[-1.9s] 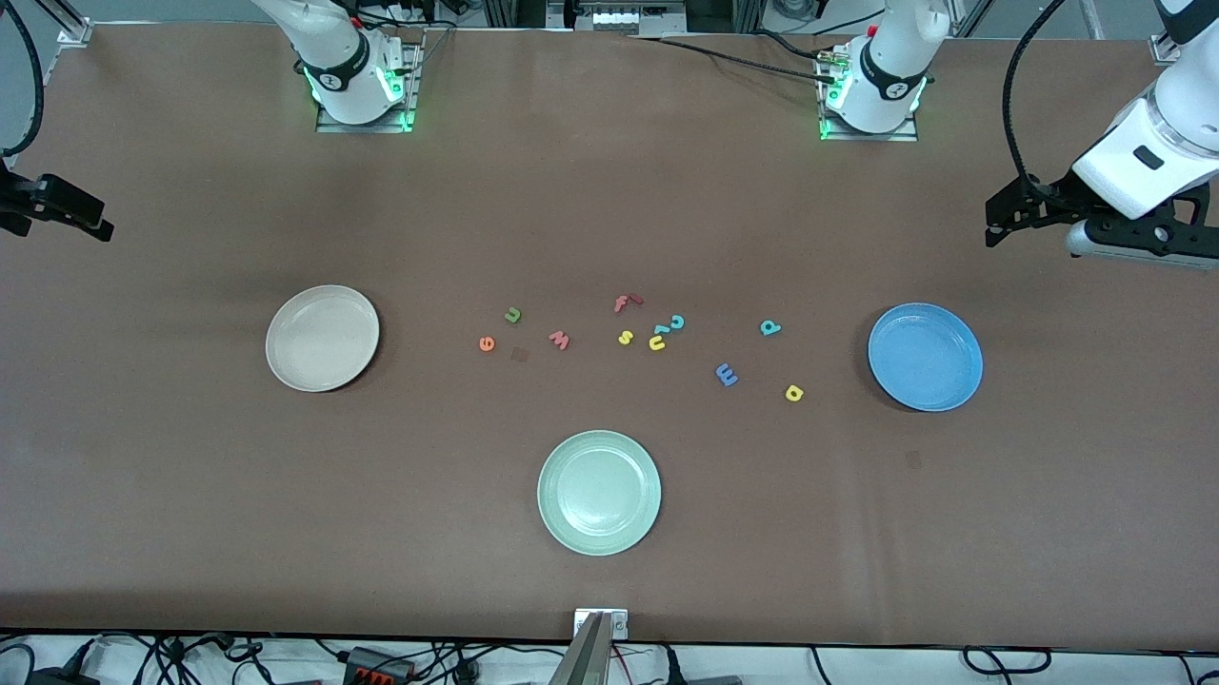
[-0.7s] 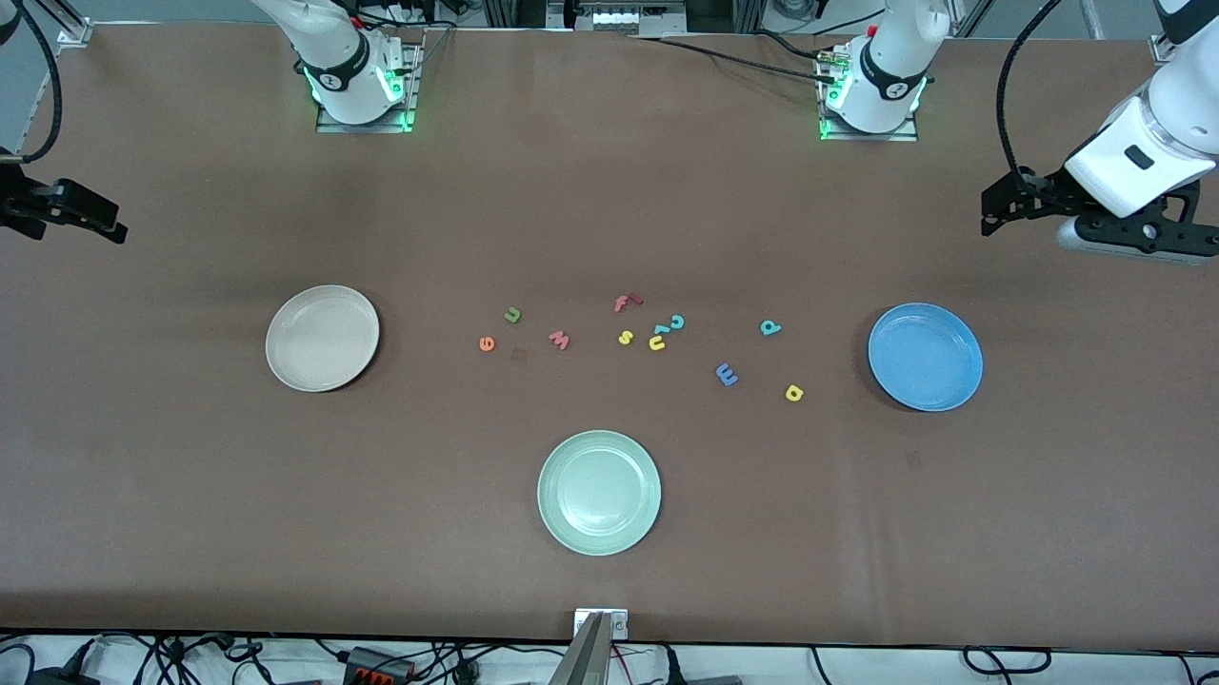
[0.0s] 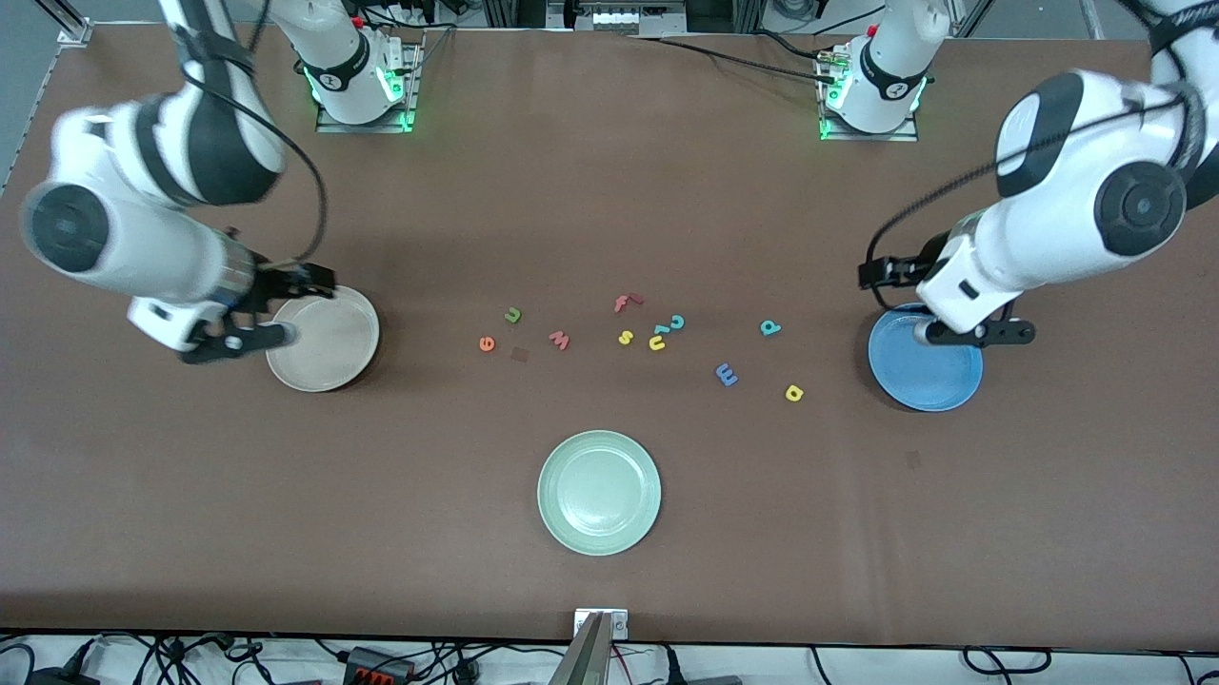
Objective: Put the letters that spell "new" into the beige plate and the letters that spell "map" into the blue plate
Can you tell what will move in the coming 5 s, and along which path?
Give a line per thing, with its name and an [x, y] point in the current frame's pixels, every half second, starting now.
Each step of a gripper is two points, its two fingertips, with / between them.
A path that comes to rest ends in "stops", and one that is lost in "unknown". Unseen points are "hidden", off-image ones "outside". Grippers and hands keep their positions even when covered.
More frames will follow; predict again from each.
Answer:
orange letter e: [486, 344] [486, 344] [486, 344] hidden hidden hidden hidden hidden hidden [324, 350] [324, 350]
blue letter m: [726, 375] hidden hidden hidden hidden hidden hidden hidden hidden [891, 354] [891, 354]
robot's left gripper: [864, 283]/[925, 282] [763, 347]/[811, 325] [730, 381]/[769, 362] [718, 381]/[747, 369] [722, 379]/[739, 371] [739, 368]/[752, 363] [850, 349]/[866, 347] [901, 351]/[916, 351] [876, 349]/[915, 350] [795, 314]/[846, 330] [754, 290]/[793, 322]
robot's right gripper: [268, 306]/[328, 293] [397, 329]/[448, 313] [449, 339]/[495, 330] [461, 344]/[493, 341] [465, 343]/[493, 341] [468, 342]/[494, 341] [462, 355]/[476, 354] [335, 358]/[350, 359] [301, 339]/[332, 342] [396, 327]/[447, 329] [475, 309]/[515, 321]

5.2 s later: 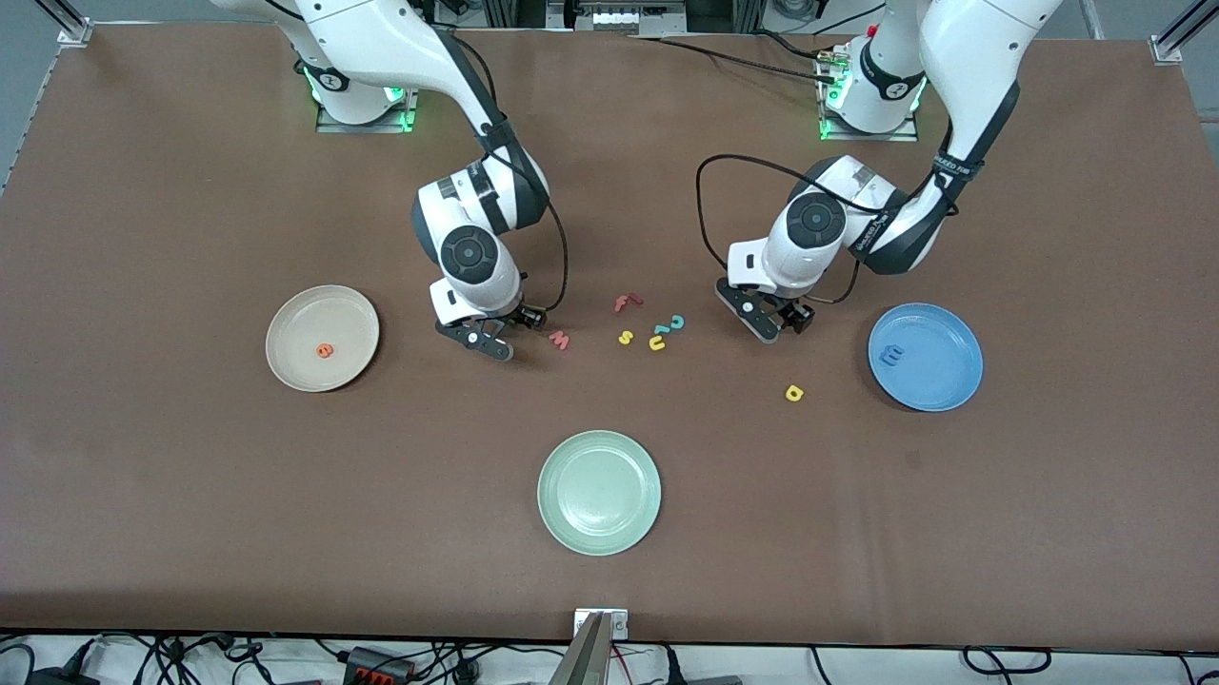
robot's left gripper: [750, 290]/[785, 324] [758, 307]/[785, 343] [766, 323]/[776, 337] [800, 334]/[808, 345] [898, 342]/[909, 354] [924, 325]/[952, 348] [878, 344]/[918, 383] [778, 373]/[824, 399] [780, 386]/[825, 412] [781, 380]/[823, 405] [785, 391]/[807, 404]
robot's right gripper: [491, 307]/[527, 324] [498, 306]/[531, 326] [504, 312]/[528, 326] [508, 319]/[520, 326] [418, 348]/[432, 354] [317, 336]/[333, 340] [314, 339]/[364, 346] [431, 346]/[481, 336] [480, 357]/[519, 327] [524, 357]/[556, 323] [542, 348]/[564, 323]

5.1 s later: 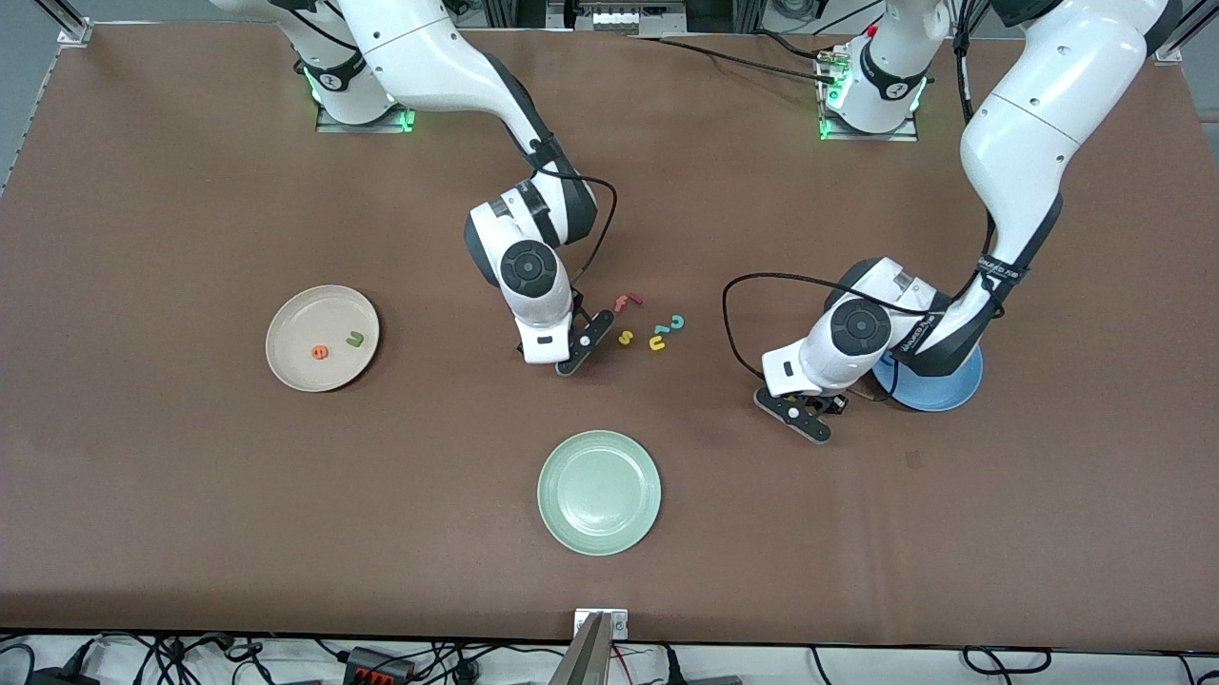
robot's left gripper: [787, 393]/[803, 403] [807, 395]/[820, 402] [905, 363]/[919, 370] [921, 336]/[945, 348] [906, 325]/[955, 354] [937, 315]/[995, 346] [974, 300]/[1041, 329] [992, 288]/[1067, 302] [1009, 279]/[1087, 282] [1011, 273]/[1088, 275] [995, 260]/[1073, 265]
robot's right gripper: [545, 347]/[563, 326] [548, 346]/[558, 334] [515, 364]/[525, 354] [368, 363]/[383, 356] [306, 319]/[322, 315] [286, 335]/[335, 324] [238, 361]/[299, 348] [272, 370]/[330, 372] [164, 355]/[236, 359] [19, 297]/[92, 311] [19, 286]/[95, 294]

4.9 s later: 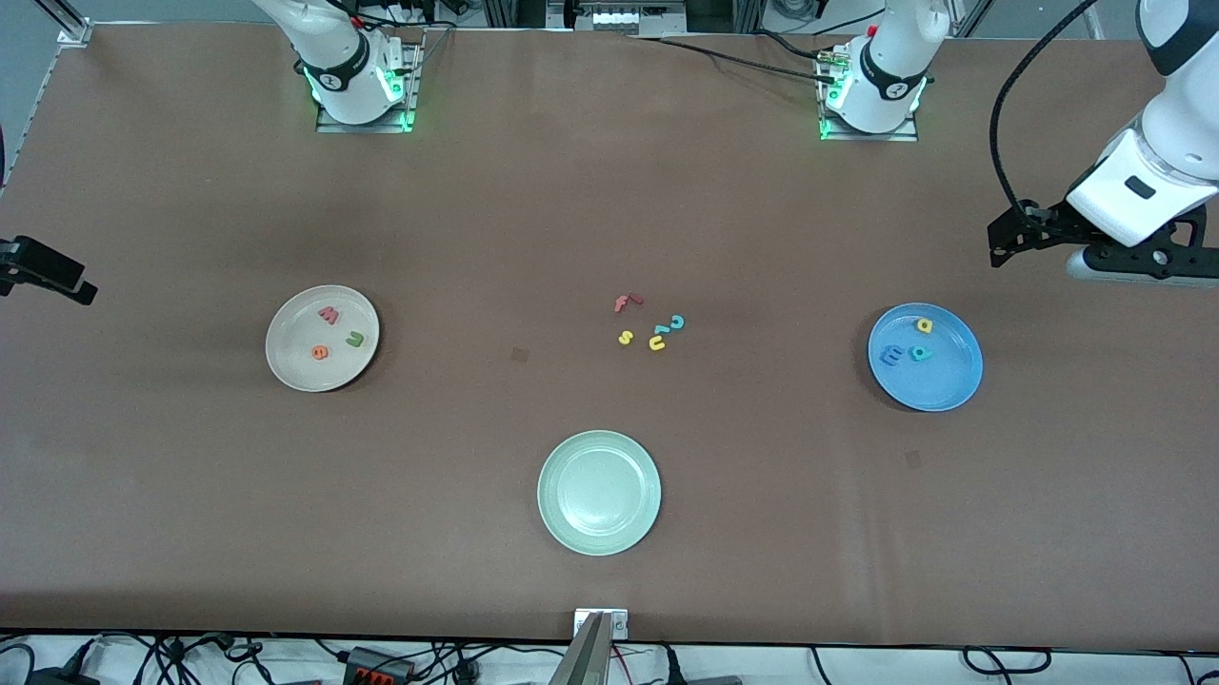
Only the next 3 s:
robot's right gripper: [15, 288]/[91, 296] [26, 270]/[102, 276] [46, 229]/[121, 235] [50, 221]/[125, 227] stops

